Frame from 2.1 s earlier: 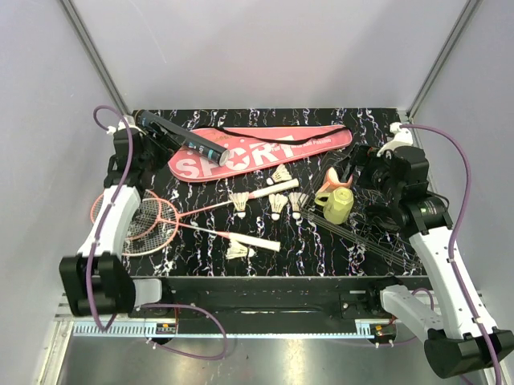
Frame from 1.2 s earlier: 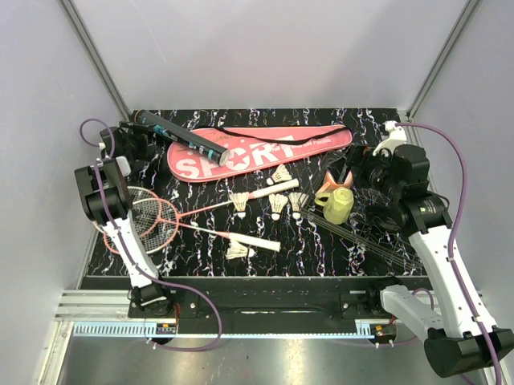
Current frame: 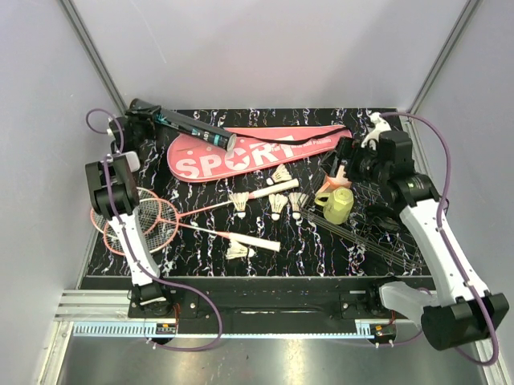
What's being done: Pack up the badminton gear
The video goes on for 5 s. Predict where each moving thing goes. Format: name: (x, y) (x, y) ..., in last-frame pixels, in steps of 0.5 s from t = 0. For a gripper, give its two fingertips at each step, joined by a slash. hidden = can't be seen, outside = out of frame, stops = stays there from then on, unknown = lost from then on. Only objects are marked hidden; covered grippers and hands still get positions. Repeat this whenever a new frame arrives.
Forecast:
black shuttlecock tube: (183, 125) (218, 145) (235, 172) (231, 178) (237, 180) (265, 199) (282, 214) (284, 218) stops
clear round tube lid: (134, 104) (180, 84) (214, 102) (215, 106) (213, 112) (227, 145) (234, 176) (233, 184) (232, 185) (233, 189) (236, 195)
robot's left gripper: (163, 121)/(160, 107) (200, 118)/(199, 106) (227, 138)/(234, 134) (226, 145)/(233, 141) (225, 147)/(232, 143) (211, 169)/(229, 167) (202, 166)/(216, 169) (226, 188)/(234, 191) (233, 193)/(238, 196) (239, 199)/(239, 199) (241, 202)/(241, 202)
robot's right gripper: (320, 165)/(343, 168) (264, 174)/(287, 167) (234, 171)/(252, 162) (221, 182)/(241, 171) (223, 182)/(243, 175) (242, 198)/(257, 188) (279, 228)/(290, 210) (276, 227)/(286, 208) (277, 230)/(286, 211) (273, 229)/(286, 206) (260, 224)/(271, 198)

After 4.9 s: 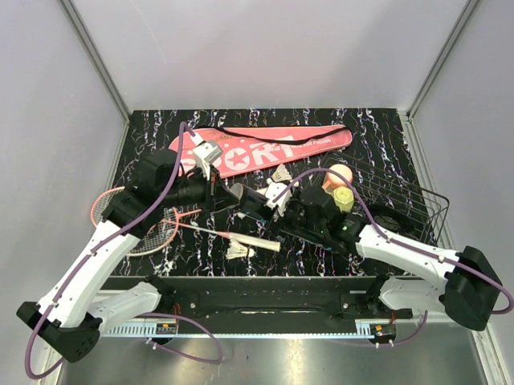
black shuttlecock tube: (285, 218) (287, 219) (291, 216) (296, 215) (298, 216) (299, 217) (296, 219) (293, 220) (290, 223) (290, 227) (293, 228)
clear round tube lid: (235, 194) (238, 197) (218, 184) (192, 232) (191, 249) (198, 252) stops
white feather shuttlecock: (239, 250) (239, 250) (239, 250) (239, 250) (239, 250) (239, 250) (227, 229) (216, 206) (216, 197) (237, 213) (243, 213)
robot's left gripper: (240, 201)/(240, 201) (242, 203)/(242, 203) (229, 193)/(229, 193) (200, 230)/(200, 230) (189, 247)/(206, 239) (225, 239)/(243, 237) (237, 251)/(244, 250) (235, 220)/(235, 220) (214, 203)/(214, 203) (237, 213)/(241, 219) (242, 211)/(249, 228)
robot's right gripper: (264, 225)/(275, 199) (259, 222)/(267, 200) (265, 216)/(276, 195) (273, 211)/(286, 191) (274, 215)/(287, 195) (274, 215)/(287, 195) (274, 215)/(287, 195) (272, 218)/(284, 198) (265, 230)/(271, 207) (262, 236)/(267, 213) (264, 236)/(270, 213)

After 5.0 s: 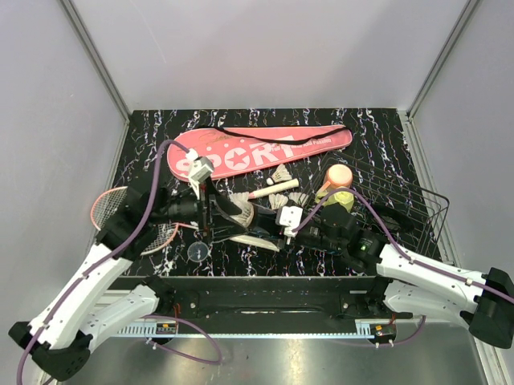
black shuttlecock tube: (293, 228) (294, 227) (294, 227) (297, 228) (302, 229) (307, 229) (307, 230) (304, 230) stops
white feather shuttlecock: (243, 213) (244, 212) (245, 211) hidden hidden (271, 201) (270, 202) (267, 202) (258, 203) hidden hidden
white feather shuttlecock: (239, 204) (239, 204) (239, 204) hidden hidden (239, 204) (239, 205) (238, 201) (238, 187) (255, 194) (260, 198)
robot's left gripper: (243, 211)/(249, 228) (251, 214)/(258, 231) (255, 213)/(263, 230) (238, 199)/(254, 217) (202, 169)/(224, 166) (231, 178)/(244, 177) (244, 192)/(255, 194) (243, 198)/(243, 198) (232, 174)/(232, 174) (259, 191)/(261, 192) (257, 195)/(270, 206)
robot's right gripper: (264, 236)/(270, 213) (265, 235)/(272, 212) (265, 234)/(272, 212) (266, 231)/(274, 209) (275, 228)/(286, 207) (281, 229)/(293, 208) (281, 231)/(293, 210) (279, 231)/(290, 210) (272, 231)/(283, 210) stops

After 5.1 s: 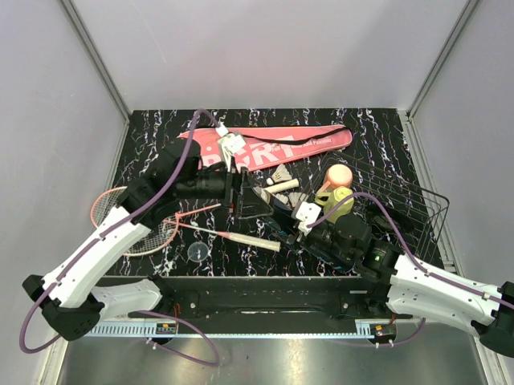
black shuttlecock tube: (301, 231) (302, 231) (303, 231) (309, 229) (314, 228) (319, 227) (317, 227) (315, 228) (312, 228) (304, 227) (302, 228)
white feather shuttlecock: (261, 198) hidden (262, 204) (275, 200) (287, 196) (297, 192) (295, 193) (293, 194) (288, 194) hidden hidden
white feather shuttlecock: (277, 205) (277, 205) (277, 205) (277, 205) (277, 205) (277, 205) (277, 205) (271, 199) (256, 186) (241, 172) (263, 184)
robot's left gripper: (262, 199)/(273, 210) (280, 213)/(292, 225) (259, 189)/(270, 207) (280, 214)/(293, 230) (204, 156)/(230, 159) (247, 180)/(265, 179) (273, 186)/(284, 191) (278, 205)/(282, 208) (262, 180)/(262, 180) (244, 173)/(244, 173) (269, 182)/(280, 191)
robot's right gripper: (274, 231)/(285, 210) (277, 233)/(287, 212) (275, 232)/(286, 211) (277, 231)/(288, 210) (282, 226)/(295, 206) (294, 223)/(310, 204) (293, 224)/(308, 205) (292, 225)/(307, 205) (288, 224)/(303, 205) (273, 226)/(285, 206) (277, 227)/(289, 206)

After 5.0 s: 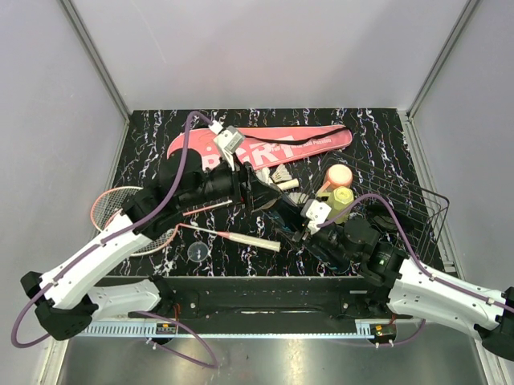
black shuttlecock tube: (302, 228) (303, 228) (304, 229) (304, 229) (305, 229) (312, 229) (316, 229) (315, 229) (315, 229) (312, 228) (309, 227)
white feather shuttlecock: (265, 184) (269, 193) (271, 193) hidden (272, 197) (284, 198) (294, 195) (294, 195) (293, 195) (287, 193) (280, 192)
white feather shuttlecock: (279, 175) (279, 175) (279, 175) (279, 175) (279, 175) (279, 175) (279, 175) (278, 175) (275, 176) (249, 170) (229, 172)
robot's left gripper: (268, 181)/(281, 192) (271, 182)/(282, 197) (264, 189)/(278, 206) (287, 208)/(299, 225) (247, 175)/(267, 194) (227, 171)/(248, 167) (261, 178)/(275, 174) (268, 165)/(286, 164) (268, 172)/(277, 172) (252, 150)/(254, 150) (229, 158)/(233, 160)
robot's right gripper: (277, 227)/(289, 206) (277, 228)/(289, 207) (277, 228)/(290, 207) (279, 229)/(291, 208) (279, 228)/(291, 208) (287, 227)/(301, 207) (292, 226)/(307, 207) (293, 226)/(307, 207) (292, 226)/(307, 207) (289, 225)/(304, 206) (282, 224)/(295, 205)

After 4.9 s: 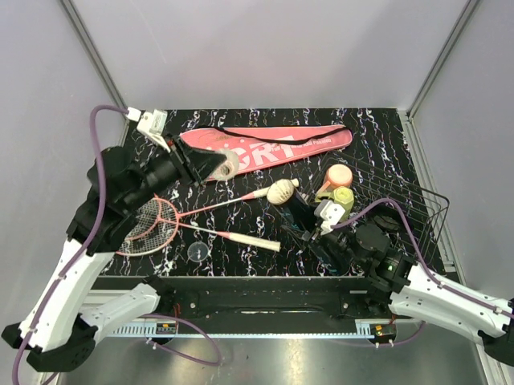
white feather shuttlecock: (280, 192) (275, 195) (280, 195) (286, 193) (288, 192) (287, 192) (279, 193) (275, 197) (275, 200) (273, 201) hidden
white feather shuttlecock: (225, 164) (256, 227) (273, 270) (276, 283) (274, 282) (253, 247) (236, 187) (257, 176) (258, 175) (258, 191) (267, 202)
robot's left gripper: (222, 152)/(227, 154) (270, 176)/(271, 176) (229, 174)/(244, 173) (251, 258)/(265, 261) (267, 281)/(279, 284) (257, 251)/(257, 251) (226, 176)/(226, 176) (262, 190)/(262, 190) (253, 180)/(253, 180) (257, 203)/(257, 203) (262, 198)/(272, 217)
robot's right gripper: (283, 224)/(297, 204) (278, 227)/(291, 206) (284, 225)/(297, 205) (287, 223)/(301, 203) (287, 223)/(302, 204) (289, 223)/(303, 204) (281, 224)/(295, 204) (279, 228)/(292, 207) (279, 229)/(291, 208) (276, 233)/(287, 211) (276, 235)/(286, 213)

